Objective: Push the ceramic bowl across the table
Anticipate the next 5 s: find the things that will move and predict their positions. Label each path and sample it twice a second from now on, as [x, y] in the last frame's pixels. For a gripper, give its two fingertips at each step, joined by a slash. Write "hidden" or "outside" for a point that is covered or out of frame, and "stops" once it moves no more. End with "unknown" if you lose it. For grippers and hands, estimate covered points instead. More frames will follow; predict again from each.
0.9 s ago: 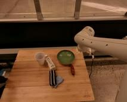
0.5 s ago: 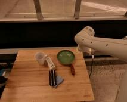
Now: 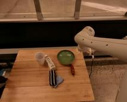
green ceramic bowl: [66, 58] [66, 58] [66, 58] [66, 58] [66, 58] [66, 58] [66, 58] [66, 58] [66, 58] [65, 58] [61, 57]
robot's right gripper: [76, 54]/[89, 53] [76, 54]/[89, 53] [76, 54]/[89, 53] [75, 52]/[87, 49] [75, 50]/[86, 47] [75, 51]/[87, 48] [77, 52]/[88, 51] [77, 54]/[87, 53] [78, 56]/[88, 54] [78, 58]/[88, 57] [71, 57]/[81, 56]

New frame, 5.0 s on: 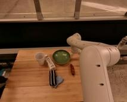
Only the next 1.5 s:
green ceramic bowl: [61, 57] [58, 57] [54, 56] [51, 55]
translucent plastic cup: [40, 58] [38, 59] [36, 59] [34, 60]
white printed tube: [50, 63] [48, 63] [45, 63] [43, 63]
robot's right gripper: [71, 57]/[81, 56] [66, 58]/[76, 56] [61, 58]/[70, 55] [59, 55]/[69, 52]

